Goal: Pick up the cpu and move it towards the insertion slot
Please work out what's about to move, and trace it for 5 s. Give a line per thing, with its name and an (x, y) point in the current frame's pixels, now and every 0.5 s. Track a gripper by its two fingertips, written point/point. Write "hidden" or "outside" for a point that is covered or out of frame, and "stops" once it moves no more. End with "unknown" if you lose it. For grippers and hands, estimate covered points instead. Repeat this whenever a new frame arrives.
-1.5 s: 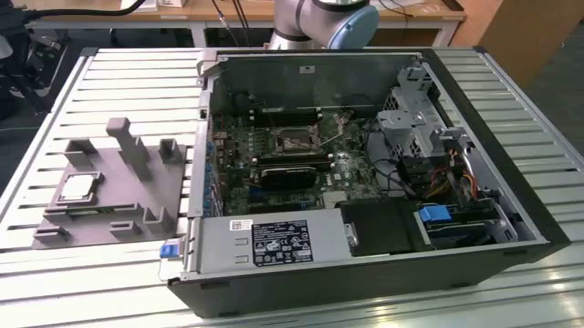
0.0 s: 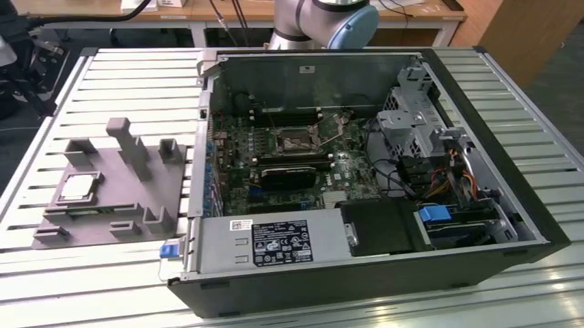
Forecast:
gripper: (50, 111)/(50, 111) (52, 114)/(52, 114) (54, 117)/(54, 117) (56, 121)/(56, 121) (59, 125)/(59, 125) (63, 130)/(63, 130) (65, 134)/(65, 134) (65, 138)/(65, 138) (65, 142)/(65, 142) (66, 147)/(66, 147) (67, 151)/(67, 151)

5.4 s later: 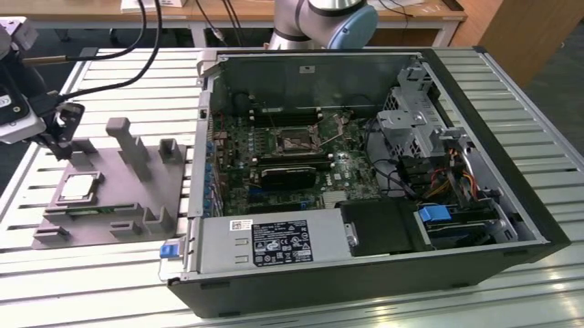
gripper: (68, 155)/(68, 155) (70, 159)/(70, 159) (70, 163)/(70, 163) (71, 167)/(70, 167) (71, 170)/(71, 170) (73, 175)/(73, 175) (74, 177)/(74, 177) (76, 180)/(76, 180) (76, 183)/(76, 183) stops

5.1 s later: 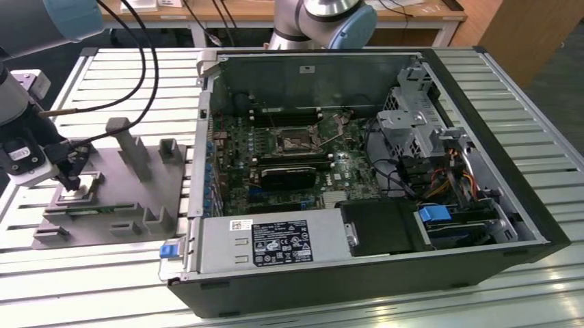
gripper: (77, 186)/(77, 186) (77, 186)/(77, 186) (84, 185)/(70, 187) (89, 184)/(63, 187) (91, 184)/(61, 187) (93, 185)/(62, 188) stops

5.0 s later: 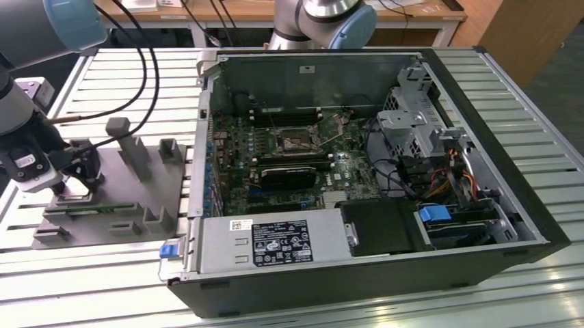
silver CPU chip: (78, 186) (78, 186) (78, 186) (78, 186) (78, 186) (77, 185) (75, 183) (73, 181) (70, 179) (67, 176) (64, 173)
gripper: (94, 188)/(65, 190) (95, 188)/(65, 191) (95, 189)/(66, 191) (95, 189)/(66, 191) (94, 189)/(67, 191) (93, 188)/(67, 191) (92, 187)/(65, 189) (90, 185)/(63, 187) (89, 183)/(61, 186) (86, 180)/(58, 183) (83, 177)/(55, 179)

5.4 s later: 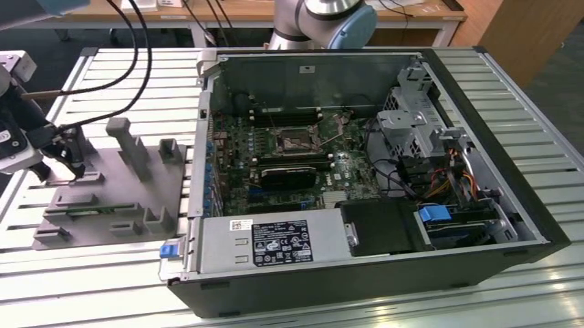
silver CPU chip: (61, 170) (57, 167) (52, 163) (48, 159) (44, 155) (38, 148) (31, 141) (23, 132) (18, 125) (12, 118) (7, 110)
gripper: (81, 174)/(52, 176) (78, 170)/(48, 173) (74, 166)/(44, 168) (71, 162)/(40, 164) (67, 157)/(36, 160) (61, 150)/(29, 153) (55, 143)/(22, 145) (47, 133)/(13, 136) (40, 125)/(5, 127) (32, 115)/outside (25, 106)/outside

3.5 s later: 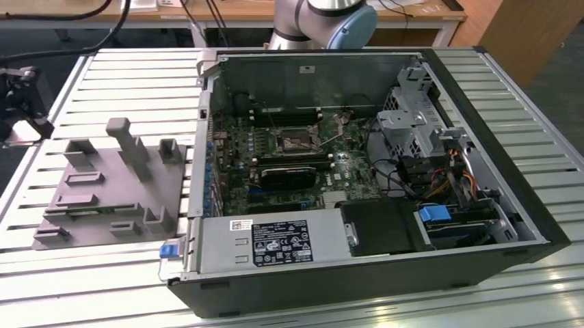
silver CPU chip: (23, 132) (18, 125) (12, 118) (7, 110) (2, 103) (0, 100) (1, 98) (6, 98) (14, 98) (23, 97) (31, 97)
gripper: (47, 133)/(13, 136) (40, 125)/(5, 127) (32, 115)/outside (25, 106)/outside (19, 100)/outside (19, 100)/outside (23, 100)/outside (31, 99)/outside (40, 99)/(1, 102) (48, 99)/(10, 101) (56, 99)/(19, 101)

